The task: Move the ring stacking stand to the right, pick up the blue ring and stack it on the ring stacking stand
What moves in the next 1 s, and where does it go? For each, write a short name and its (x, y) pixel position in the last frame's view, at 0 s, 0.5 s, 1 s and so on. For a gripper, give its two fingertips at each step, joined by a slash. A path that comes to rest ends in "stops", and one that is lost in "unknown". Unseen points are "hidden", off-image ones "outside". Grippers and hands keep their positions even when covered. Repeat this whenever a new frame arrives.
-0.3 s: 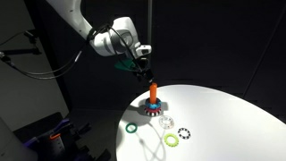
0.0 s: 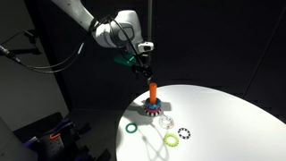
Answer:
gripper: (148, 84)/(139, 80) (143, 76)/(133, 72) (141, 69)/(130, 65)

